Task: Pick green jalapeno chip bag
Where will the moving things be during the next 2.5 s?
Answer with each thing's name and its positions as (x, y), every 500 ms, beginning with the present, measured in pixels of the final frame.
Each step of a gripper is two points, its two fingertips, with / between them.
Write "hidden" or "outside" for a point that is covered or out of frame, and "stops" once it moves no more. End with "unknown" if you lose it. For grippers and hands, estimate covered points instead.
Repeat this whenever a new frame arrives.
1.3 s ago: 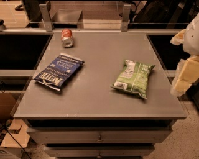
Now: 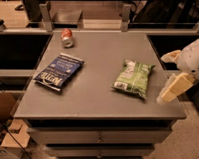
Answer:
robot gripper: (162, 59)/(159, 101) (152, 63)/(146, 102) (143, 66)/(133, 101) (138, 68)/(127, 98) (135, 70)/(126, 89) (133, 68)/(128, 79)

